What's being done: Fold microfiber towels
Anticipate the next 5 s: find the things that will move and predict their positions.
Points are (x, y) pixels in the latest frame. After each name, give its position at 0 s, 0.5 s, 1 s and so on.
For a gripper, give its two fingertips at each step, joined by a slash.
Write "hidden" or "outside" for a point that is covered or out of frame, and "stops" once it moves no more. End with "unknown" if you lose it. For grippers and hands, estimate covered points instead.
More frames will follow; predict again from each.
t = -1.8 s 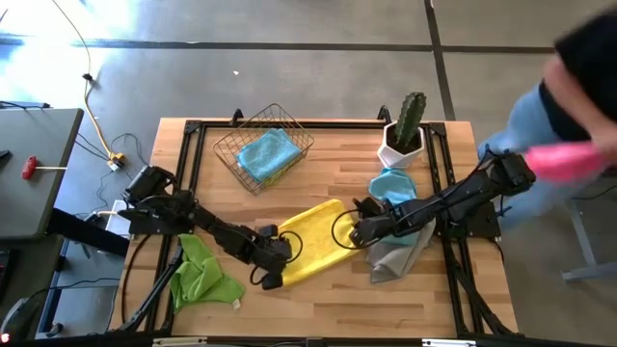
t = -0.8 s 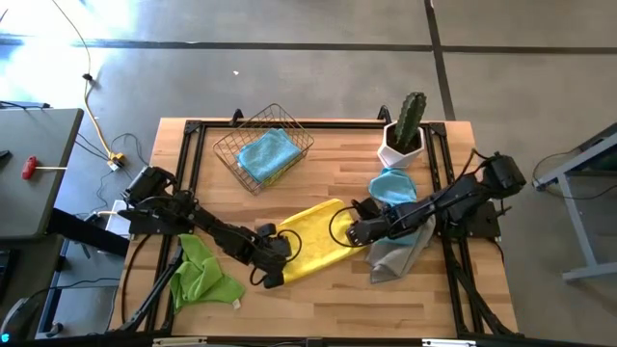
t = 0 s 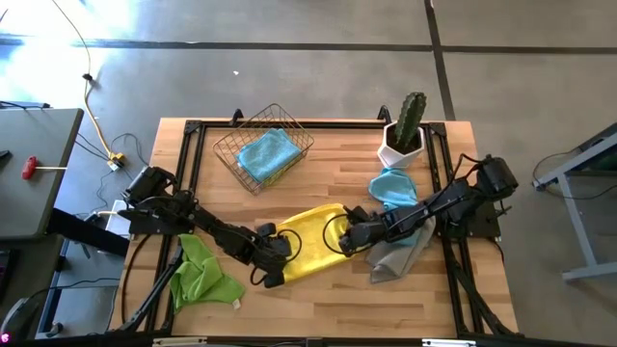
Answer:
yellow microfiber towel: (312, 242) (314, 240) (320, 239) (324, 238) (313, 241) (301, 245) (290, 247) stops
robot's left gripper: (284, 251)/(286, 261) (285, 246)/(287, 257) (289, 248)/(291, 259) (281, 254)/(282, 266) (270, 255)/(271, 267) (265, 243)/(267, 254) (265, 241)/(267, 252) (266, 241)/(268, 251) (267, 238)/(270, 248) (267, 238)/(270, 249) (265, 251)/(266, 261)
robot's right gripper: (340, 237)/(345, 232) (343, 233)/(344, 233) (356, 226)/(357, 226) (346, 225)/(346, 225) (322, 234)/(322, 234) (302, 244)/(302, 244) (296, 238)/(296, 238) (286, 241)/(286, 241) (279, 245)/(279, 245) (272, 256)/(276, 249) (295, 232)/(300, 223)

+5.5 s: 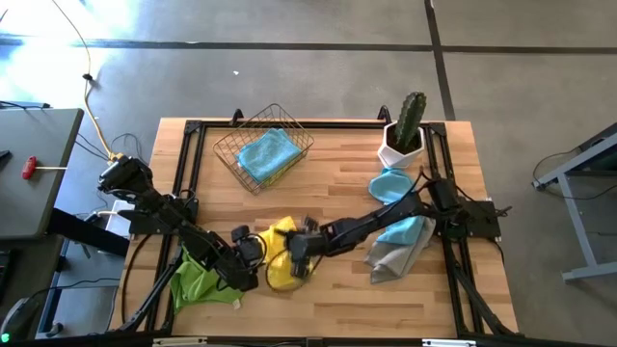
yellow microfiber towel: (285, 252) (281, 252) (281, 252) (281, 253) (281, 252) (281, 252) (281, 252) (284, 252) (296, 248) (308, 244) (310, 244)
robot's left gripper: (263, 253)/(265, 264) (259, 265)/(260, 276) (276, 250)/(279, 262) (283, 238)/(285, 249) (264, 241)/(265, 252) (252, 248)/(254, 258) (259, 241)/(262, 252) (260, 241)/(262, 252) (260, 244)/(263, 254) (266, 233)/(273, 243) (279, 227)/(290, 235)
robot's right gripper: (288, 256)/(290, 247) (287, 286)/(287, 277) (291, 282)/(292, 272) (291, 280)/(293, 271) (294, 279)/(296, 270) (295, 279)/(297, 270) (289, 278)/(291, 269) (286, 276)/(289, 267) (323, 261)/(319, 253) (329, 259)/(328, 250) (333, 250)/(332, 242)

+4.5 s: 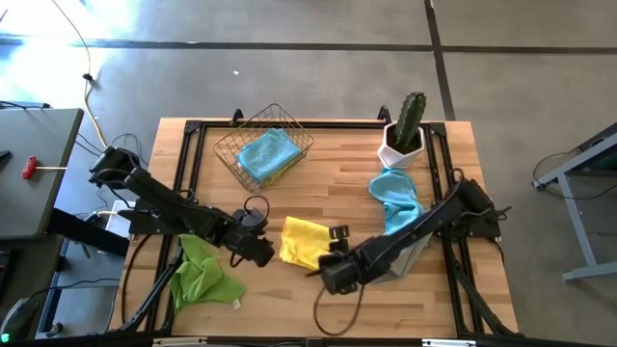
yellow microfiber towel: (308, 244) (310, 244) (311, 246) (315, 249) (316, 251) (309, 227) (296, 169) (285, 133) (277, 139) (270, 152) (264, 160)
robot's left gripper: (266, 233)/(273, 243) (279, 227)/(290, 235) (281, 236)/(292, 242) (295, 248)/(305, 252) (301, 242)/(302, 243) (303, 238)/(303, 238) (296, 164)/(296, 164) (275, 121)/(275, 121) (270, 142)/(270, 142) (260, 156)/(260, 156) (258, 160)/(262, 160)
robot's right gripper: (329, 259)/(328, 250) (333, 250)/(332, 242) (322, 248)/(323, 240) (320, 244)/(322, 236) (314, 247)/(316, 239) (321, 253)/(322, 244) (327, 256)/(328, 247) (328, 252)/(329, 243) stops

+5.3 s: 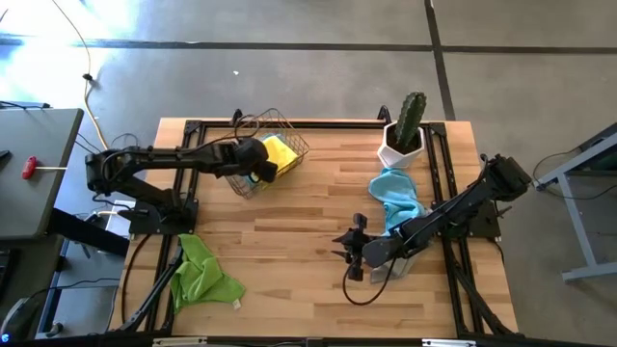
green microfiber towel: (202, 276) (202, 276) (202, 276) (202, 276) (209, 274) (249, 267) (288, 261) (296, 250) (295, 250) (295, 255) (296, 263)
robot's left gripper: (256, 163)/(264, 166) (234, 157)/(242, 162) (243, 214)/(248, 222) (217, 262)/(221, 272) (195, 274)/(198, 283) (243, 277)/(244, 286) (324, 233)/(325, 243) (288, 271)/(287, 281) (272, 271)/(273, 281) (274, 268)/(275, 279) (289, 286)/(286, 296)
robot's right gripper: (331, 251)/(332, 242) (333, 251)/(334, 242) (356, 253)/(358, 245) (354, 251)/(357, 243) (352, 252)/(354, 244) (353, 256)/(355, 248) (350, 254)/(352, 246) (329, 271)/(329, 262) (322, 271)/(322, 263) (322, 270)/(322, 269) (310, 270)/(310, 270)

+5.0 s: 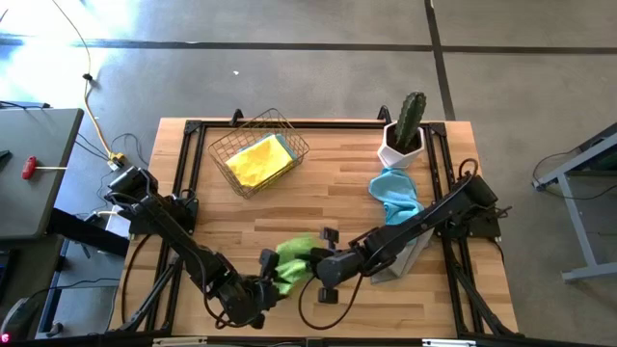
green microfiber towel: (296, 263) (303, 258) (303, 257) (303, 257) (301, 260) (294, 272) (291, 282) (292, 282) (292, 282) (291, 282) (288, 273)
robot's left gripper: (291, 284)/(288, 295) (294, 265)/(295, 276) (281, 259)/(284, 269) (294, 266)/(295, 276) (298, 272)/(299, 275) (283, 304)/(283, 305) (266, 309)/(266, 309) (266, 297)/(266, 297) (265, 297)/(265, 297) (264, 297)/(264, 297) (247, 287)/(247, 287)
robot's right gripper: (308, 269)/(308, 269) (302, 252)/(302, 252) (304, 249)/(304, 249) (305, 249)/(305, 249) (308, 248)/(308, 248) (313, 263)/(311, 251) (296, 265)/(293, 253) (286, 255)/(285, 244) (278, 264)/(278, 254) (274, 265)/(274, 257) (289, 257)/(289, 257)

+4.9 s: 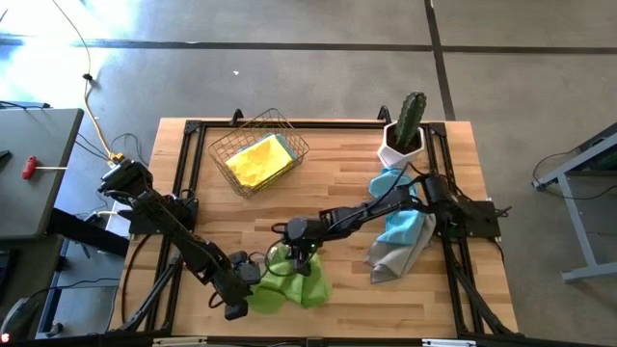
green microfiber towel: (286, 280) (292, 253) (297, 227) (303, 208) (310, 200) (316, 240) (317, 236) (316, 221) (316, 233) (318, 243) (319, 240)
robot's left gripper: (253, 294)/(253, 294) (245, 246)/(245, 246) (264, 193)/(264, 193) (264, 147)/(264, 147) (267, 215)/(267, 215) (275, 284)/(275, 284) (283, 210)/(283, 210) (275, 148)/(275, 148) (278, 266)/(278, 266) (281, 287)/(281, 287) (294, 231)/(294, 231)
robot's right gripper: (285, 259)/(285, 258) (303, 238)/(303, 238) (321, 208)/(321, 208) (332, 168)/(332, 168) (335, 227)/(335, 227) (337, 285)/(337, 285) (328, 220)/(328, 220) (334, 162)/(334, 162) (333, 272)/(333, 272) (344, 292)/(344, 292) (348, 248)/(348, 248)

